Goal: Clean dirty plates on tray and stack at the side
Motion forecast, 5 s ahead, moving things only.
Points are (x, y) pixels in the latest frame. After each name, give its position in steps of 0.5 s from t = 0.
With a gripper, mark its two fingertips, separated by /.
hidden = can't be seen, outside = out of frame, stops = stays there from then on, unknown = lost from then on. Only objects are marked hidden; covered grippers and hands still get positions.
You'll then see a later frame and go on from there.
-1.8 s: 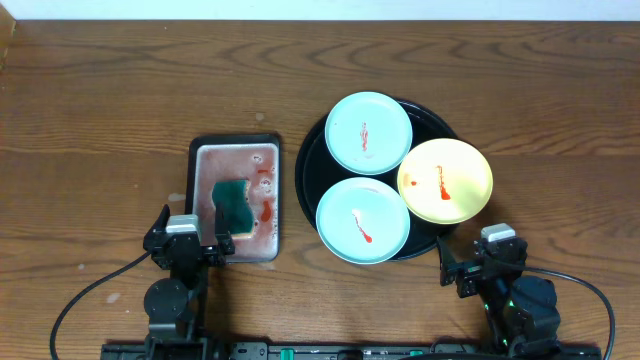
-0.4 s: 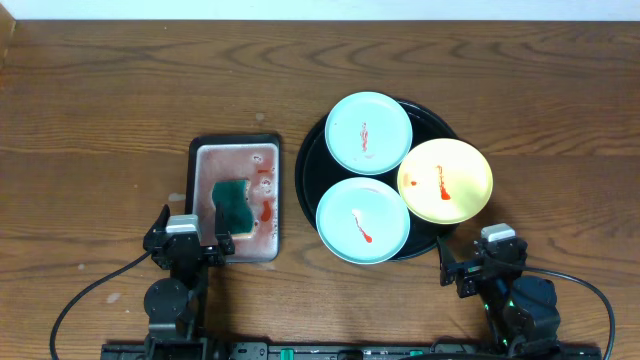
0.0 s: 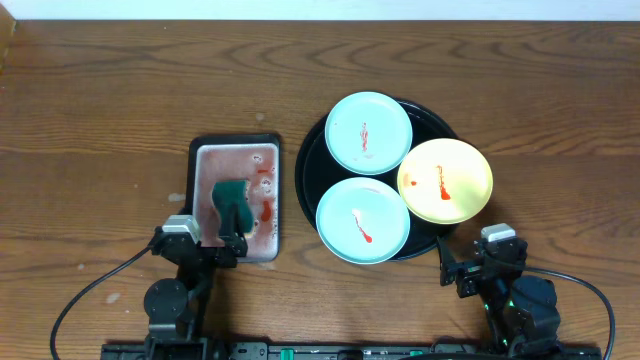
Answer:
green and yellow sponge: (233, 208) (233, 208) (233, 208) (233, 208) (233, 208) (235, 209) (233, 206) (231, 203) (232, 207) (235, 202) (261, 164)
robot's left gripper: (192, 198)/(237, 201) (177, 184)/(227, 181) (187, 173)/(232, 166) (220, 194)/(251, 191) (225, 201)/(252, 196) (241, 198)/(244, 198) (238, 197)/(241, 196) (235, 191)/(238, 190) (235, 197)/(237, 197) (244, 194)/(246, 194) (251, 136)/(254, 136)
robot's right gripper: (439, 241)/(489, 228) (439, 241)/(489, 228) (439, 241)/(489, 228) (439, 241)/(489, 228) (439, 241)/(489, 228) (439, 240)/(489, 228) (439, 241)/(489, 228) (439, 241)/(489, 228) (420, 251)/(464, 230) (404, 263)/(436, 242) (402, 210)/(444, 196)

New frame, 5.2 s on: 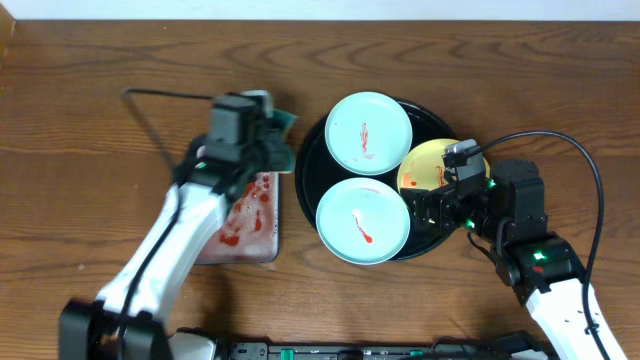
green and yellow sponge: (277, 141) (358, 115) (365, 123) (364, 122) (363, 122) (361, 125) (348, 128) (370, 133) (349, 127) (327, 141) (312, 128)
light blue plate: (368, 133) (368, 133) (368, 133) (368, 133) (365, 133) (362, 135) (361, 136) (362, 136) (361, 136) (356, 145) (357, 144)
robot's left gripper: (286, 130)/(289, 130) (372, 111)/(374, 112) (379, 119)/(382, 119) (377, 117)/(380, 117) (375, 117)/(377, 117) (373, 120)/(375, 120) (348, 121)/(350, 121) (384, 127)/(386, 127) (357, 124)/(359, 124) (329, 135)/(331, 134) (326, 111)/(328, 111)
robot's right gripper: (403, 191)/(443, 176) (445, 177)/(472, 176) (423, 136)/(447, 135) (402, 108)/(420, 109) (402, 126)/(402, 126) (401, 127)/(401, 127) (399, 130)/(399, 130) stops

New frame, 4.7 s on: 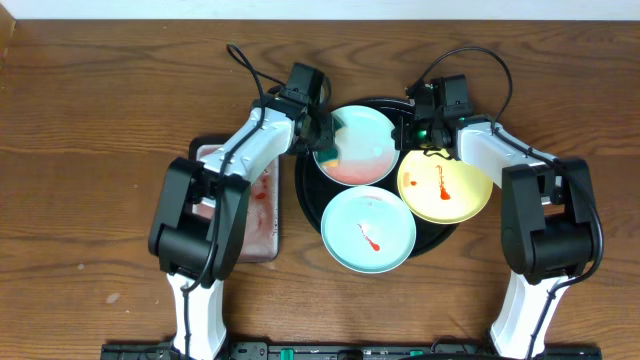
green and yellow sponge: (326, 140) (299, 118) (273, 112) (247, 152) (228, 178) (226, 172) (221, 174) stops
light blue plate: (356, 145) (358, 143) (365, 139) (383, 126) (397, 113) (399, 104) (399, 110) (392, 116) (393, 116) (419, 117) (513, 127)
robot's left gripper: (330, 133)/(332, 133) (347, 122)/(349, 123) (249, 89)/(252, 88) (233, 160)/(235, 160) (231, 165)/(233, 164) (228, 159)/(230, 159) stops
robot's right gripper: (395, 134)/(395, 134) (399, 132)/(399, 132) (405, 114)/(405, 114) (420, 108)/(420, 108) (436, 95)/(436, 95) (420, 90)/(420, 90) (407, 96)/(407, 96) (406, 95)/(406, 95) (408, 95)/(408, 95) (446, 104)/(446, 104) (573, 131)/(573, 131)

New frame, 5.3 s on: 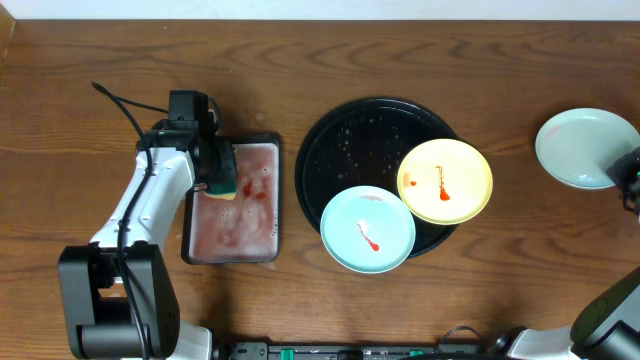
green and yellow sponge: (221, 174) (221, 174) (221, 174) (222, 182) (224, 190) (225, 198) stops
light blue plate: (587, 148) (575, 150) stops
light blue plate: (368, 229) (368, 229) (368, 229) (368, 229) (368, 229) (368, 229) (368, 229) (368, 229) (359, 208) (346, 180) (349, 173)
robot's left gripper: (224, 159)/(226, 158) (224, 159)/(226, 158) (224, 159)/(226, 158) (224, 161)/(226, 161) (224, 157)/(227, 157) (223, 184)/(234, 182) (213, 169)/(239, 165) (202, 152)/(231, 149) stops
robot's right gripper: (629, 172)/(629, 172) (606, 174)/(609, 179) (617, 131)/outside (478, 160)/(519, 168) (405, 201)/(440, 201) (401, 198)/(439, 198) (406, 214)/(436, 214) (397, 239)/(418, 242) (395, 228)/(395, 228) (389, 181)/(389, 181) (392, 174)/(392, 174)

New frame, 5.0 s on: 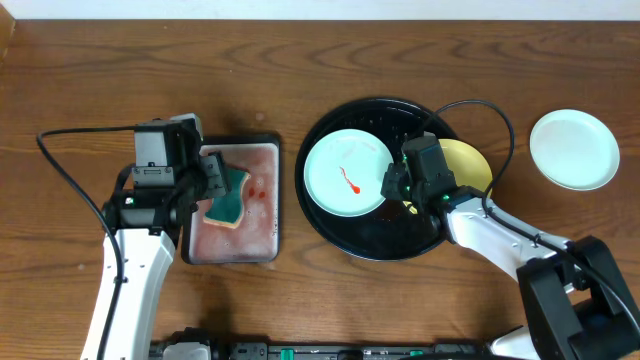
green and yellow sponge: (227, 198) (227, 199) (228, 200) (229, 199) (233, 191) (237, 180) (267, 178) (304, 179) (341, 179) (346, 179) (336, 178)
robot's left gripper: (202, 158)/(231, 154) (224, 188)/(242, 187) (226, 191)/(244, 190) (234, 192)/(237, 191) (227, 173)/(230, 173) (240, 172)/(243, 171) (296, 155)/(298, 155) (349, 176)/(351, 175) (358, 178)/(360, 177) (356, 180)/(358, 179) (338, 179)/(341, 179)
robot's right gripper: (392, 174)/(392, 174) (391, 174)/(391, 174) (389, 174)/(389, 174) (388, 175)/(388, 175) (388, 176)/(388, 176) (387, 176)/(387, 176) (384, 177)/(384, 177) (385, 180)/(385, 180) (387, 183)/(387, 183) stops

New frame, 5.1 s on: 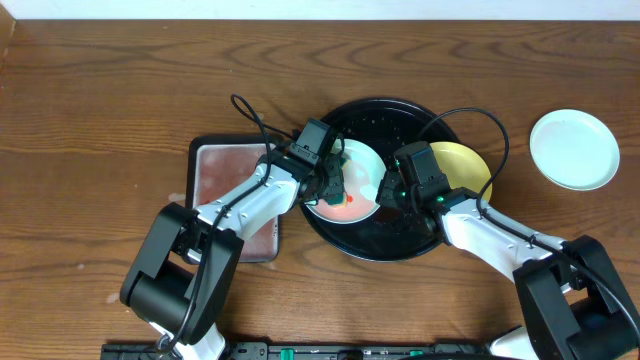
green and yellow sponge: (333, 178) (347, 175) (352, 171) (354, 169) (357, 168) (361, 167) (362, 169) (363, 174) (363, 177) hidden hidden
robot's left gripper: (338, 180)/(340, 180) (356, 178)/(358, 178) (361, 172)/(364, 171) (337, 164)/(340, 164) (340, 169)/(343, 168) (369, 175)/(371, 175) (338, 155)/(341, 154) (347, 167)/(349, 167) (370, 178)/(372, 177) (346, 160)/(349, 160) (328, 149)/(331, 148)

